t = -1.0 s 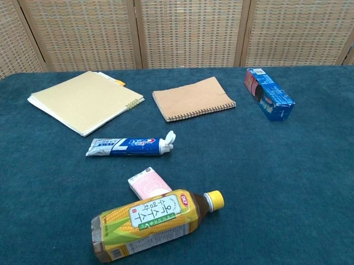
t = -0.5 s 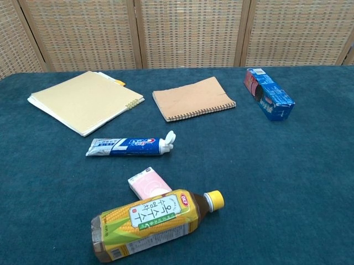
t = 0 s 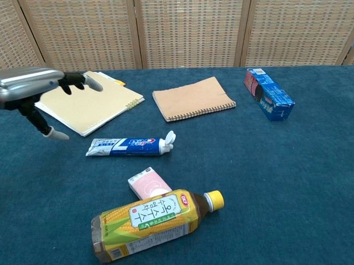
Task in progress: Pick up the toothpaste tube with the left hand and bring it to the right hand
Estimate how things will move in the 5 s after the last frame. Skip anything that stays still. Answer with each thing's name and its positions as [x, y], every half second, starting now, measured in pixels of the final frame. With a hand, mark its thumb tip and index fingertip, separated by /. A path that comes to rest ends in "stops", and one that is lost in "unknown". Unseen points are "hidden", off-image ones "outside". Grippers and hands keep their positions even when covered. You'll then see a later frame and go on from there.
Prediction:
blue and white toothpaste tube: [132, 146] [132, 146] [132, 146] [131, 147] [129, 146] [127, 135] [131, 99] [152, 76] [187, 70] [219, 63] [235, 60]
left robot hand: [68, 138]/[102, 89] [98, 145]/[124, 117] [110, 153]/[132, 131] [116, 155]/[135, 137] [120, 154]/[132, 139] [119, 143]/[128, 128] [122, 110]/[129, 91] [142, 89]/[148, 69] [176, 83]/[182, 63] [209, 77]/[213, 57] [225, 73]/[228, 54]

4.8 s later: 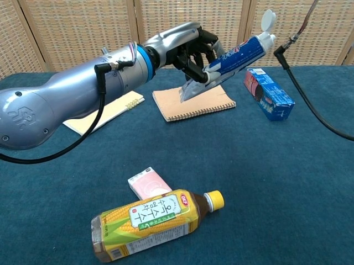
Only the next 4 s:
blue and white toothpaste tube: [230, 62] [243, 56] [244, 51] [244, 45] [243, 41] [242, 43] [242, 41] [225, 53] [161, 103]
left robot hand: [220, 75]/[223, 56] [233, 70]/[235, 51] [232, 64]/[234, 45] [231, 58]/[233, 39] [232, 52]/[234, 34] [236, 50]/[236, 31] [240, 45]/[237, 28] [225, 56]/[223, 40] [158, 107]/[163, 94]

